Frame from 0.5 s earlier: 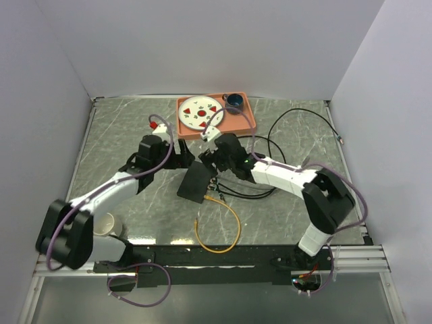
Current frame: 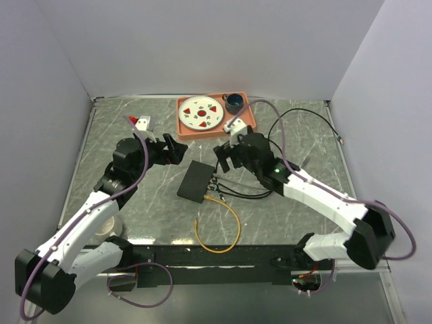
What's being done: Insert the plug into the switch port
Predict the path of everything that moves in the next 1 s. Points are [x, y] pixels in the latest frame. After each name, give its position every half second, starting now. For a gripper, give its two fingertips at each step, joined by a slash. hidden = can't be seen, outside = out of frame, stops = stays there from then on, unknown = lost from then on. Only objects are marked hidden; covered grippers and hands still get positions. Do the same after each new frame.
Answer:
robot's right gripper: [218, 157]/[238, 143] [230, 160]/[251, 147] unknown

